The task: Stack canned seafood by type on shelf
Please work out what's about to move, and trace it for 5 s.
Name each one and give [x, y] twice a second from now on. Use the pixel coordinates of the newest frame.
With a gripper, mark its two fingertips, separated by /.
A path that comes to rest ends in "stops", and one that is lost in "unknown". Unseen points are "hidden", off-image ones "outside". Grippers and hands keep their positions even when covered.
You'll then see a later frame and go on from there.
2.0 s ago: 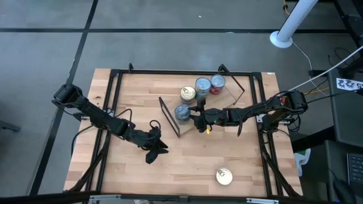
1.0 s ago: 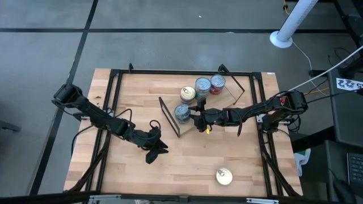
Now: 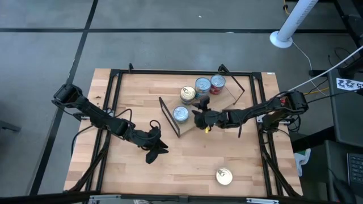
robot's left gripper: [168, 148]/[168, 152] [175, 147]/[174, 152] [195, 154]/[193, 161] [218, 164]/[217, 170] [221, 165]/[219, 171] [219, 165]/[217, 171] [219, 165]/[217, 171] [214, 170]/[212, 175] [214, 170]/[212, 176] [214, 170]/[212, 175] [209, 167]/[207, 173]
robot's right gripper: [192, 111]/[192, 104] [195, 124]/[194, 119] [207, 137]/[206, 132] [229, 154]/[228, 145] [239, 168]/[238, 158] [235, 169]/[236, 160] [229, 170]/[227, 161] [228, 171]/[226, 163] [227, 169]/[227, 164] [226, 169]/[226, 165] [220, 170]/[220, 169]

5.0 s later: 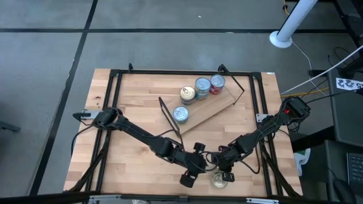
flat can with gold lid: [219, 180] [210, 173] [202, 160] [201, 160] [201, 160] [201, 160] [201, 160] [199, 160] stops
robot's left gripper: [208, 167]/[206, 172] [190, 159]/[189, 164] [181, 163]/[182, 168] [157, 154]/[158, 159] [144, 150]/[145, 155] [176, 158]/[177, 161] [180, 158]/[185, 161] [184, 158]/[189, 160] [186, 155]/[191, 157] [189, 156]/[194, 158] [189, 157]/[194, 159]
robot's right gripper: [220, 170]/[220, 170] [211, 163]/[211, 163] [203, 152]/[203, 152] [203, 152]/[203, 152] [203, 152]/[203, 152] [202, 152]/[202, 152] [202, 152]/[202, 152] [200, 152]/[200, 152] [198, 152]/[198, 152] stops

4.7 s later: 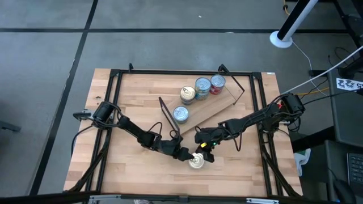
flat can with gold lid: [196, 161] [197, 162] [197, 163] [196, 163] [196, 162] [197, 162] [197, 162] [197, 162] [197, 162] [199, 164] [202, 167]
robot's right gripper: [196, 152]/[196, 152] [196, 154]/[196, 153] [196, 156]/[196, 156] [194, 156]/[194, 156] [193, 154]/[193, 154] [195, 155]/[195, 155] [198, 155]/[198, 155] [199, 155]/[198, 149] [200, 157]/[200, 152] [203, 159]/[202, 156] [204, 160]/[204, 159]

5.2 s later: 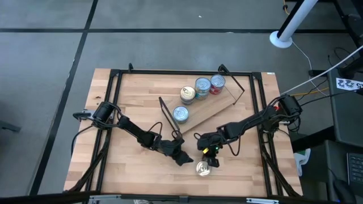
flat can with gold lid: [204, 168] [200, 168] [198, 168] [196, 167] [194, 167] [193, 166] [192, 165] [194, 170] [196, 166] [198, 143] [197, 111]
robot's left gripper: [189, 158]/[193, 161] [189, 160]/[193, 163] [187, 164]/[191, 166] [186, 164]/[191, 166] [186, 163]/[191, 166] [187, 162]/[191, 165] [187, 162]/[190, 165] [188, 168]/[190, 170] [193, 168]/[192, 169] [196, 145]/[193, 146] [197, 110]/[195, 110]
robot's right gripper: [203, 160]/[203, 159] [199, 159]/[199, 159] [196, 158]/[196, 158] [194, 159]/[194, 159] [192, 159]/[192, 159] [190, 157]/[190, 157] [190, 158]/[190, 157] [192, 160]/[190, 155] [198, 147]/[197, 141] [207, 134]/[206, 128] [207, 125]/[207, 119]

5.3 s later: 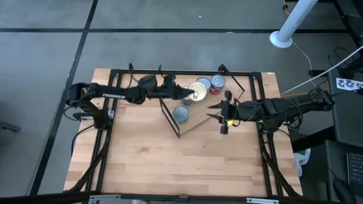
flat can with gold lid: [197, 92] [188, 89] [185, 88] [185, 89] [186, 90] [186, 90] [187, 90] stops
robot's left gripper: [194, 94]/[194, 92] [184, 84]/[186, 82] [180, 91]/[183, 89] [181, 91]/[184, 90] [181, 92]/[185, 90] [181, 91]/[185, 90] [180, 91]/[184, 90] [183, 93]/[187, 92] stops
robot's right gripper: [207, 115]/[207, 109] [207, 96]/[209, 90] [197, 86]/[199, 81] [189, 89]/[190, 84] stops

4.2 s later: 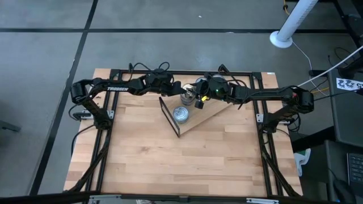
robot's left gripper: [183, 93]/[187, 92] [183, 93]/[187, 92] [184, 91]/[188, 90] [184, 91]/[189, 90] [181, 89]/[187, 89] [183, 87]/[186, 88] [184, 85]/[182, 89] [168, 77]/[163, 85] [145, 81]/[141, 94] [139, 94]/[135, 106] [137, 101]/[134, 112]
robot's right gripper: [188, 89]/[190, 84] [188, 89]/[190, 84] [188, 89]/[190, 84] [188, 89]/[190, 84] [188, 89]/[190, 84] [188, 89]/[190, 84] [188, 89]/[190, 84] [188, 89]/[190, 84] [188, 89]/[190, 84] [196, 86]/[198, 80] [219, 92]/[220, 87]

